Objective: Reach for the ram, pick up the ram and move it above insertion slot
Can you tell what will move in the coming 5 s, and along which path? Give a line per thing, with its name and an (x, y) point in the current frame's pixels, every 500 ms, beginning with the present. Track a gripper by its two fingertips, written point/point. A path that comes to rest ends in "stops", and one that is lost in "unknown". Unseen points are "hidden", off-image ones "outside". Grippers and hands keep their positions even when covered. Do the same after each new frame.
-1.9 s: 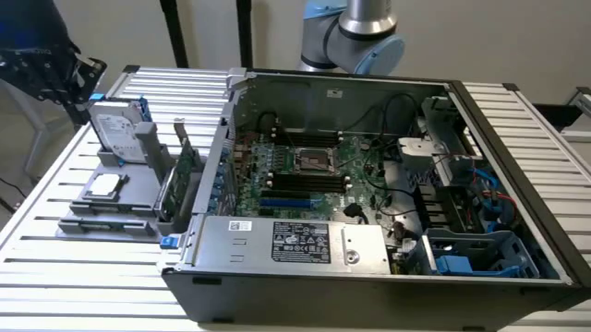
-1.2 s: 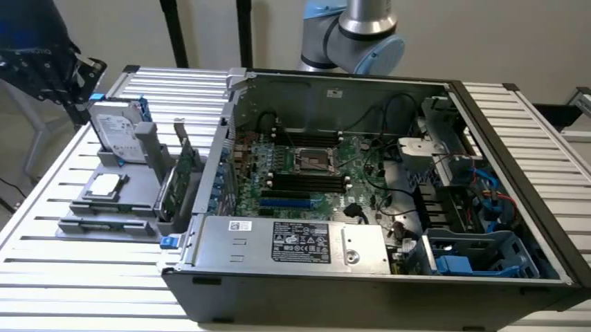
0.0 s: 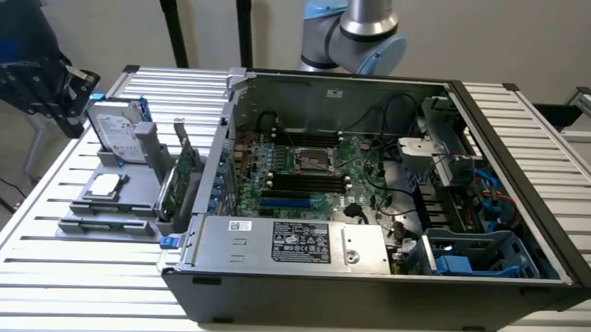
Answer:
gripper: (79, 132)/(78, 132) (79, 140)/(78, 140) (83, 147)/(83, 147) stops

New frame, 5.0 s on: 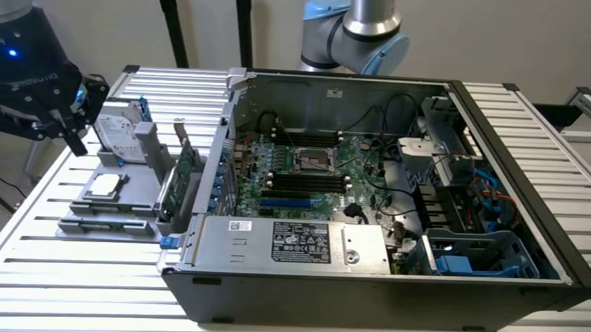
gripper: (83, 150)/(82, 151) (83, 152)/(83, 152) (84, 154)/(83, 154) (84, 156)/(84, 156) (85, 158)/(84, 158) (85, 160)/(85, 160) (86, 161)/(85, 162) (86, 163)/(86, 163) (86, 165)/(86, 165) (89, 167)/(88, 168) (92, 168)/(91, 168)

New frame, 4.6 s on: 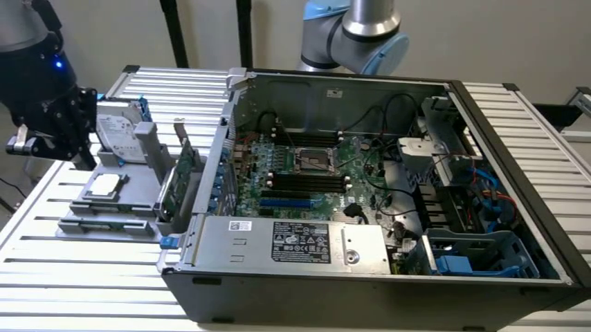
gripper: (89, 168)/(89, 168) (91, 167)/(91, 168) (86, 165)/(83, 169) (87, 162)/(76, 176) (87, 166)/(77, 180) (89, 171)/(80, 185) (92, 175)/(82, 189) (94, 180)/(85, 194) (95, 185)/(87, 199) (97, 190)/(88, 204) (98, 195)/(90, 209)

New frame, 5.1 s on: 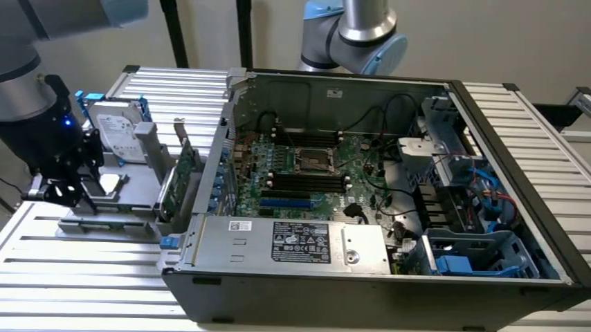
gripper: (99, 196)/(90, 211) (100, 201)/(92, 216) (102, 206)/(93, 221) (104, 210)/(96, 224) (106, 213)/(98, 228) (108, 216)/(100, 230) (110, 218)/(103, 232) (111, 218)/(104, 232) (111, 219)/(104, 233) (112, 220)/(105, 234) (110, 226)/(108, 229)

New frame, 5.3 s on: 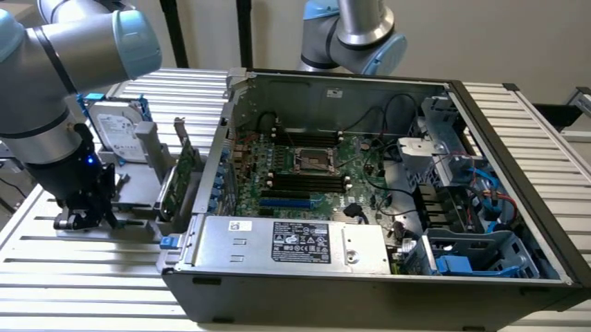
green RAM stick: (105, 225) (105, 225) (105, 225) (105, 225) (105, 225) (103, 223) (101, 218) (97, 212) (93, 204) (89, 195) (85, 185)
gripper: (109, 226)/(108, 228) (109, 226)/(108, 228) (109, 227)/(108, 229) (109, 227)/(108, 229) (109, 227)/(108, 229) (108, 225)/(107, 227) (105, 221)/(104, 223) (101, 215)/(100, 217) (97, 206)/(96, 208) (94, 197)/(93, 199) (92, 188)/(91, 190)

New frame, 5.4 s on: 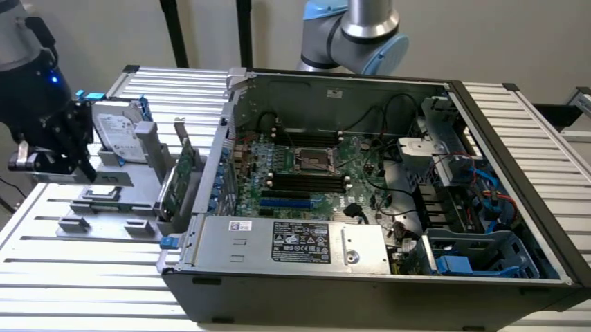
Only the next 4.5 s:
green RAM stick: (82, 178) (78, 166) (78, 154) (82, 142) (96, 134) (111, 127) (127, 120) (142, 113) (160, 109) (181, 110)
gripper: (90, 179)/(89, 181) (88, 168)/(86, 170) (88, 156)/(86, 159) (96, 144)/(95, 146) (108, 132)/(107, 134) (123, 123)/(122, 125) (140, 116)/(139, 118) (159, 112)/(158, 114) (178, 111)/(178, 113) (199, 111)/(199, 114)

